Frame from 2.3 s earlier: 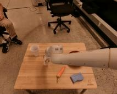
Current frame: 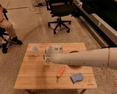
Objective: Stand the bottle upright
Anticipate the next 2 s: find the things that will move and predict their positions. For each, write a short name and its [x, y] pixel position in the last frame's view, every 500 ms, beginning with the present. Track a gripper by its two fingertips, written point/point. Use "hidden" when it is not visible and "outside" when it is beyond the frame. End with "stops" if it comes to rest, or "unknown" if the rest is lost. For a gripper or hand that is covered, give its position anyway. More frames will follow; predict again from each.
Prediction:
small labeled plastic bottle: [48, 59] [47, 60] [47, 61] stops
robot's right gripper: [48, 51]/[44, 52] [46, 52]/[45, 52] [48, 53]/[42, 55] [51, 53]/[39, 57] [51, 52]/[39, 56]

